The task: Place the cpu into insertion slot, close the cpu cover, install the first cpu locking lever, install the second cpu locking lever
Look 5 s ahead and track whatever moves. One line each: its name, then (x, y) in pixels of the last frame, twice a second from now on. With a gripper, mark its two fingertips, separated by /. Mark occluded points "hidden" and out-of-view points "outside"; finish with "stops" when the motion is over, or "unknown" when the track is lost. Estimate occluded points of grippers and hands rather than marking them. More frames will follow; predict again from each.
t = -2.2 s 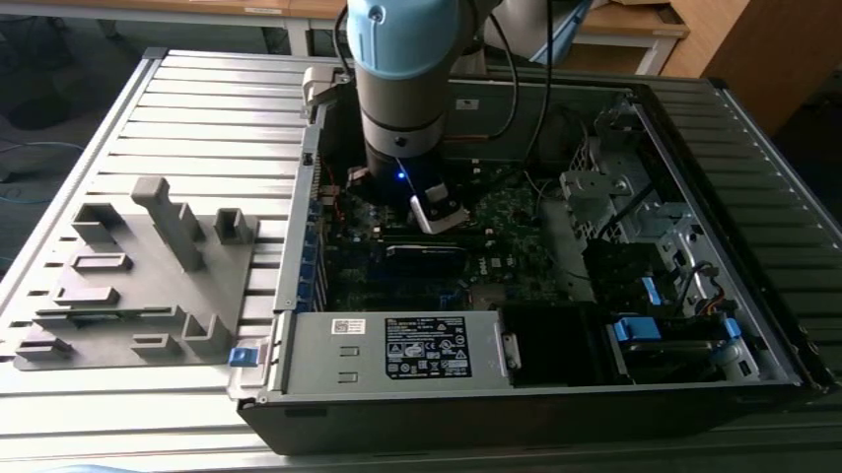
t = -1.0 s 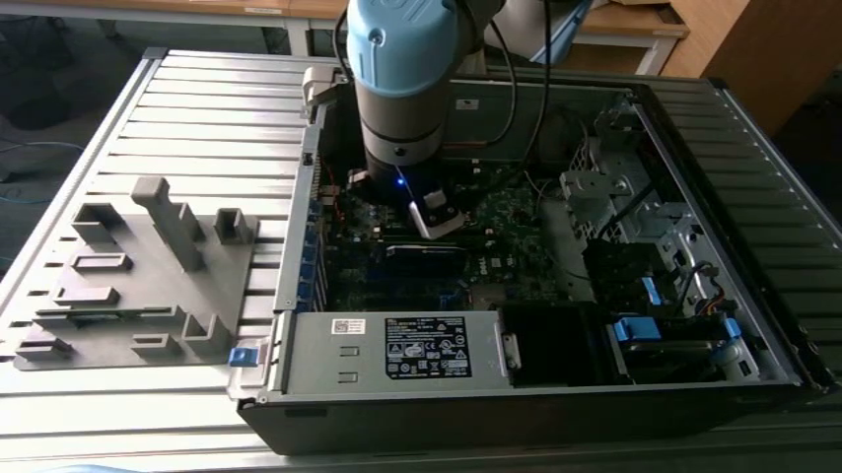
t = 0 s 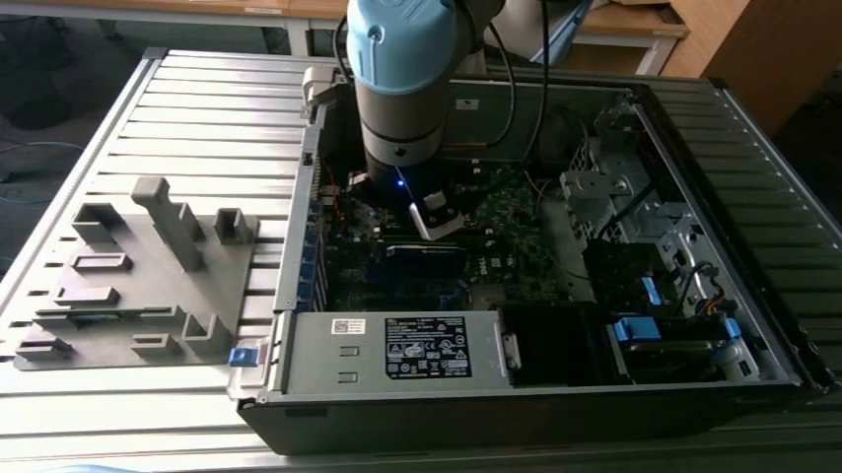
gripper: (408, 215)/(408, 215) (408, 216)/(408, 216) (408, 210)/(408, 210) (409, 202)/(408, 202) (409, 196)/(409, 196) (410, 200)/(410, 200) (419, 199)/(419, 199) (429, 200)/(428, 200) (436, 204)/(435, 204) stops

